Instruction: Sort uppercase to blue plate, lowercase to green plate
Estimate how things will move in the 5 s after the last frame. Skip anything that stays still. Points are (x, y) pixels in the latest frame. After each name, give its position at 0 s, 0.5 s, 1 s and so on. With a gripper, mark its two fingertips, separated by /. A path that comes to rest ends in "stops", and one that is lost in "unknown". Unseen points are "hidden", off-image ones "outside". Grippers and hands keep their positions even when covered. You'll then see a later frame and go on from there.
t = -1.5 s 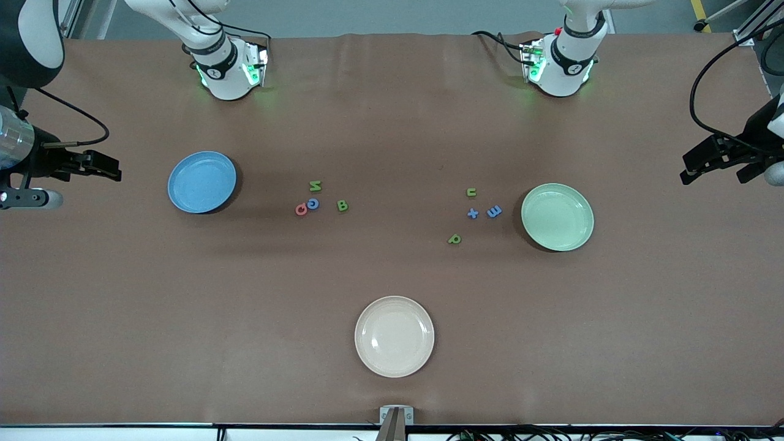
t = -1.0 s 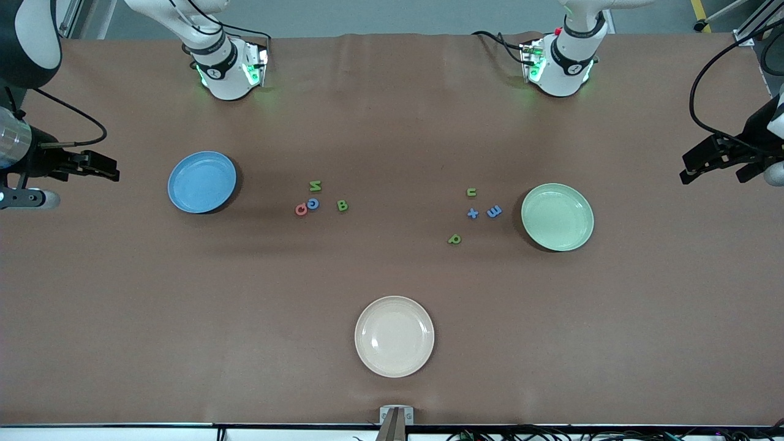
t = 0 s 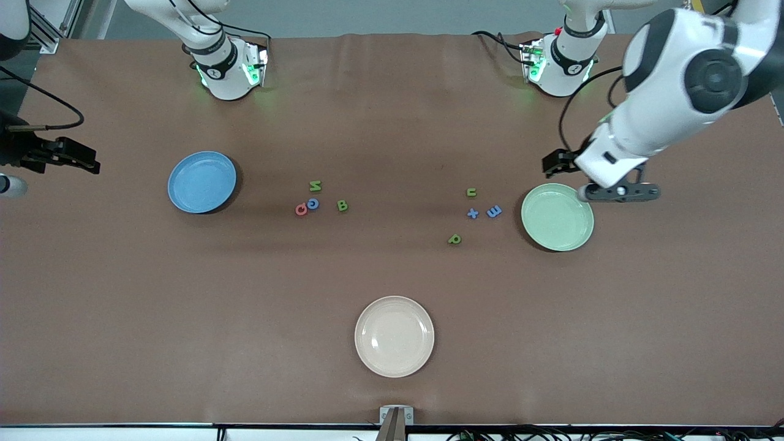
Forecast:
robot's left gripper: (548, 174)/(589, 175) (483, 180)/(519, 177) (453, 194)/(485, 190) (451, 193)/(481, 189) (455, 189)/(483, 185) (454, 192)/(476, 188) (458, 193)/(476, 190) (463, 193)/(473, 191) (471, 195)/(479, 193) (511, 197)/(521, 196) (549, 194)/(558, 194)
robot's right gripper: (48, 169)/(98, 169) (49, 156)/(97, 156) (54, 149)/(101, 148) (55, 147)/(102, 146) (51, 150)/(99, 150) (50, 150)/(98, 149) (51, 153)/(98, 153) (93, 196)/(136, 195) (165, 190)/(203, 203) (250, 173)/(278, 198) (286, 171)/(302, 201)

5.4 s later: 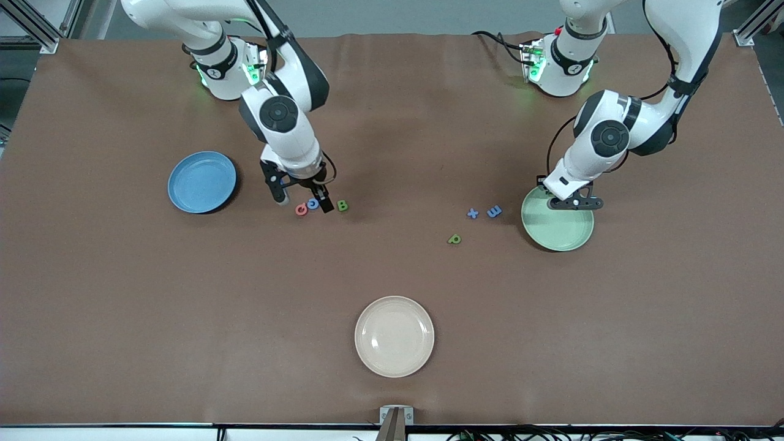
robot's left gripper: (548, 192)/(557, 192) (543, 193)/(560, 193) (526, 205)/(558, 201) (495, 217)/(517, 199) (481, 212)/(502, 195) (484, 218)/(503, 202) (484, 217)/(500, 203) (488, 217)/(497, 209) (506, 215)/(516, 207) (553, 205)/(566, 200) (561, 209)/(575, 207)
robot's right gripper: (316, 181)/(329, 208) (327, 197)/(339, 222) (338, 196)/(350, 218) (339, 201)/(348, 215) (331, 199)/(337, 208) (276, 179)/(286, 188) (219, 168)/(230, 175) (197, 176)/(208, 182) (198, 185)/(208, 191) (189, 180)/(210, 191) (194, 166)/(219, 182)

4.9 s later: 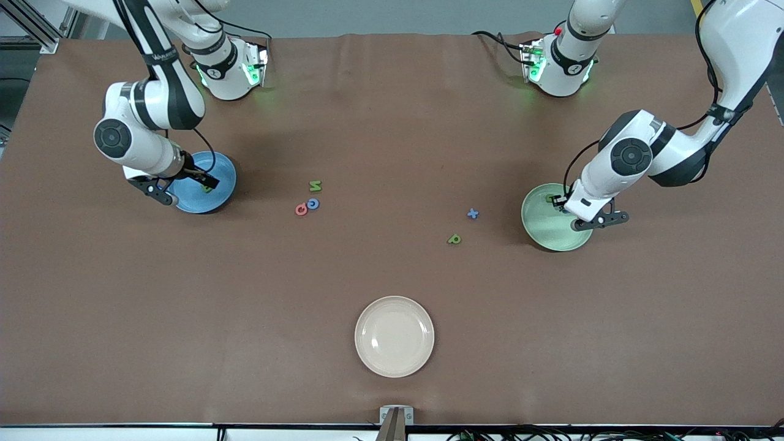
robot's left gripper: (561, 208)/(574, 206) (561, 210)/(574, 208) (548, 211)/(579, 208) (507, 213)/(539, 213) (469, 210)/(502, 213) (458, 214)/(486, 215) (460, 215)/(481, 216) (466, 216)/(477, 217) (469, 220)/(478, 220) (511, 220)/(521, 221) (542, 214)/(551, 216)
robot's right gripper: (188, 167)/(214, 182) (242, 166)/(270, 179) (287, 180)/(316, 182) (294, 186)/(323, 185) (302, 183)/(328, 182) (305, 186)/(327, 184) (307, 187)/(324, 186) (300, 190)/(311, 190) (237, 179)/(249, 177) (189, 174)/(201, 172) (186, 178)/(197, 177)

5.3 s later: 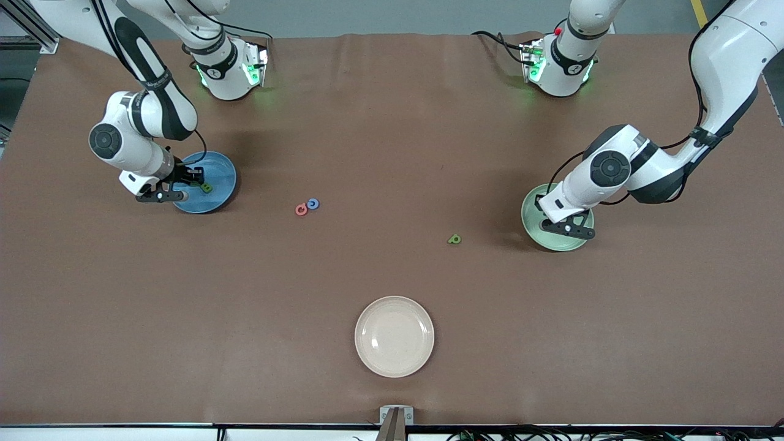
red letter Q: (301, 209) (301, 209) (301, 209) hidden hidden hidden hidden (300, 209) hidden (231, 189) (213, 187)
robot's left gripper: (546, 213)/(555, 215) (545, 215)/(556, 217) (530, 218)/(558, 223) (477, 226)/(510, 223) (453, 236)/(482, 222) (448, 240)/(474, 224) (445, 246)/(468, 232) (448, 245)/(463, 236) (450, 244)/(460, 237) (468, 235)/(479, 228) (524, 214)/(536, 209)
robot's right gripper: (190, 182)/(201, 181) (178, 174)/(205, 172) (201, 166)/(231, 171) (246, 176)/(273, 191) (275, 198)/(299, 212) (289, 204)/(310, 215) (295, 206)/(312, 214) (298, 207)/(309, 212) (266, 192)/(277, 196) (221, 183)/(233, 185) (203, 186)/(215, 187)

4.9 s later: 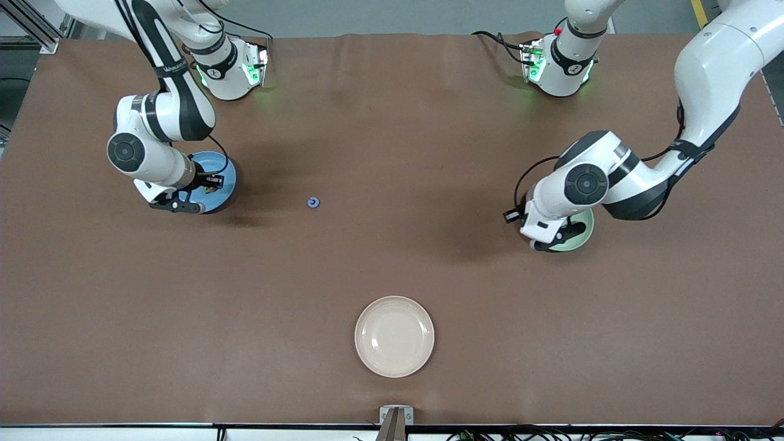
robot's left gripper: (513, 215)/(525, 210) (544, 218)/(557, 215) (557, 230)/(570, 228) (555, 231)/(575, 228) (551, 237)/(583, 232) (549, 237)/(580, 232) (560, 222)/(592, 224) (596, 216)/(631, 218) (644, 209)/(688, 209) (676, 192)/(725, 191) (703, 176)/(755, 174)
robot's right gripper: (207, 184)/(219, 185) (203, 187)/(215, 188) (212, 185)/(224, 185) (203, 180)/(231, 182) (215, 181)/(245, 187) (271, 182)/(298, 194) (299, 194)/(323, 208) (307, 200)/(327, 212) (312, 201)/(328, 210) (316, 202)/(326, 207) (290, 191)/(301, 195)

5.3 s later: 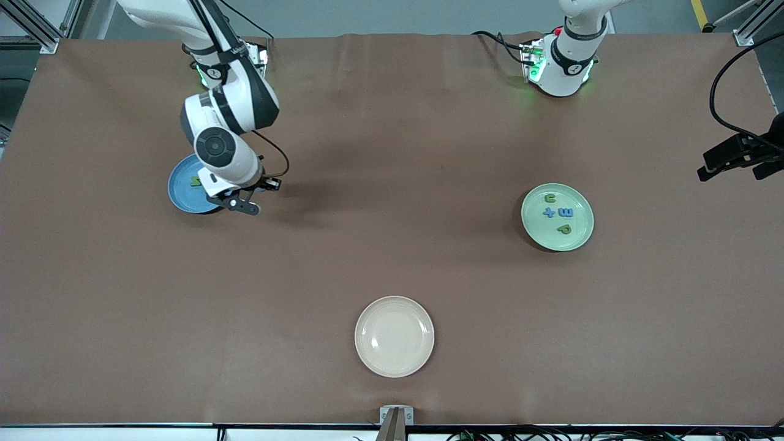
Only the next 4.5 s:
robot's left gripper: (701, 177)/(752, 176) (693, 178)/(744, 177) (695, 177)/(747, 176) (693, 177)/(744, 176) (684, 176)/(735, 176) (689, 175)/(740, 174) stops
robot's right gripper: (256, 183)/(268, 187) (212, 173)/(224, 174) (195, 173)/(206, 173) (198, 177)/(209, 177) (203, 172)/(214, 172) (203, 169)/(218, 169) (185, 164)/(215, 164) (171, 168)/(204, 168) (122, 172)/(163, 171) (89, 178)/(134, 178)

